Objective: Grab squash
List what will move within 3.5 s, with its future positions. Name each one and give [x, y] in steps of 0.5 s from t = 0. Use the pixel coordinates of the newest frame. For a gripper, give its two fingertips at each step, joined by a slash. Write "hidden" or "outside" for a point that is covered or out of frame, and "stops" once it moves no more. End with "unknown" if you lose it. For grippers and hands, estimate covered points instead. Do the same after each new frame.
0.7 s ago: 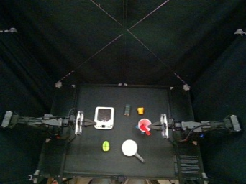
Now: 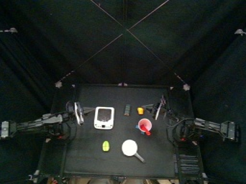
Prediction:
right gripper: [141, 107]/[141, 106] [144, 109]/[142, 106] [146, 112]/[142, 107] [144, 113]/[141, 107] [143, 113]/[140, 108] [142, 113]/[139, 108] stops

